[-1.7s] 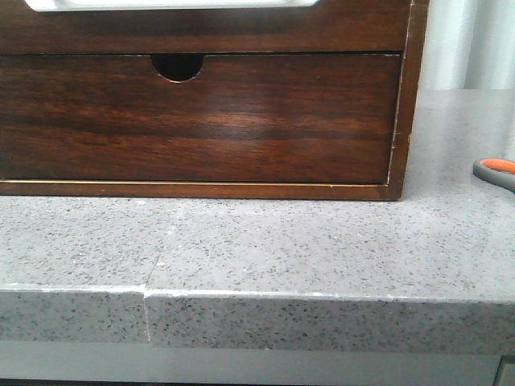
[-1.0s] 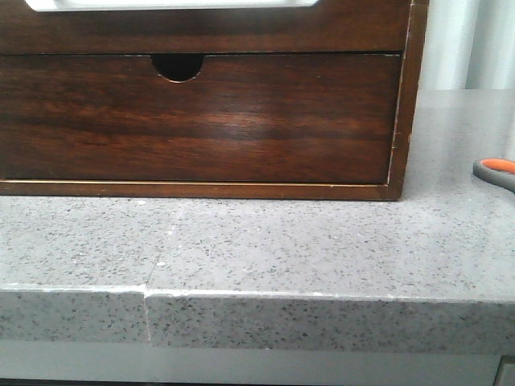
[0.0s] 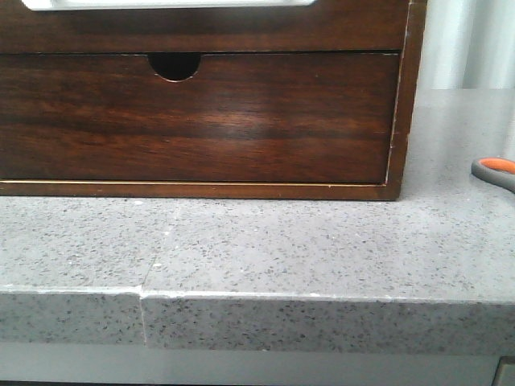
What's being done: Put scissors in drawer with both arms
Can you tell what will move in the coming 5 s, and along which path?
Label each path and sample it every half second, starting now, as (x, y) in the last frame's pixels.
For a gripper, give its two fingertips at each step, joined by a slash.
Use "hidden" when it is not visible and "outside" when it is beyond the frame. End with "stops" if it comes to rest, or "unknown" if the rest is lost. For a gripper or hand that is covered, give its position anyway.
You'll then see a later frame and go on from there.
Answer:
wooden drawer with white handle: (201, 24) (201, 24) (201, 24) (201, 24) (201, 24) (205, 23) (210, 23) (215, 26) (228, 26) (231, 34) (232, 36)
left gripper: outside outside outside (65, 34)/(63, 41) (88, 29)/(86, 36) (96, 3)/(94, 8) (84, 0)/(82, 4) outside outside outside outside

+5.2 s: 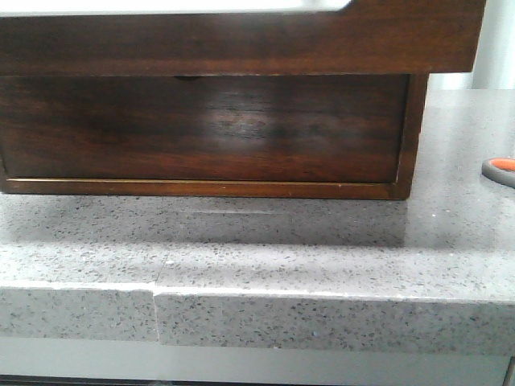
grey and orange scissors: (504, 175) (504, 175) (504, 175) (500, 173) (485, 174) (462, 176) (457, 177) (457, 177) (459, 177) (471, 119) hidden
right gripper: outside outside outside (513, 190)/(513, 191) outside outside (479, 98)/(508, 105) (448, 160)/(510, 169) (457, 195)/(498, 196) (488, 149)/(508, 151) outside

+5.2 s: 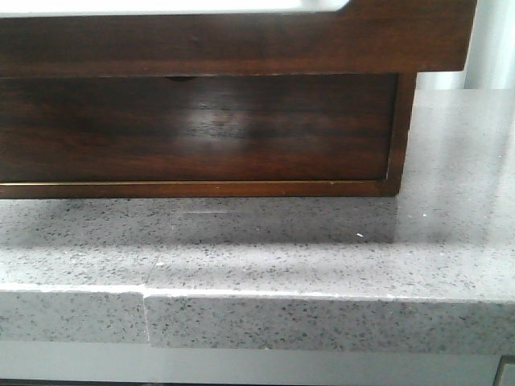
wooden drawer with white handle: (232, 36) (232, 36) (232, 36) (232, 36) (232, 36) (232, 36) (232, 36) (232, 36) (237, 36) stops

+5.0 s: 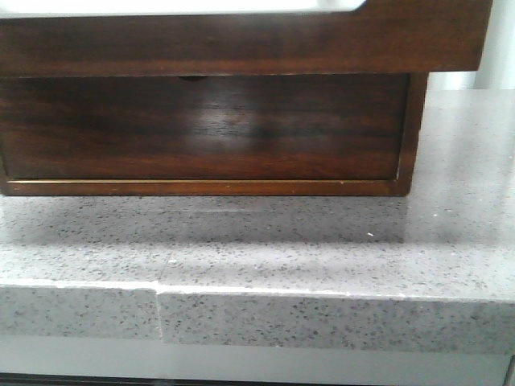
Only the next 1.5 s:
wooden drawer with white handle: (239, 35) (231, 36) stops

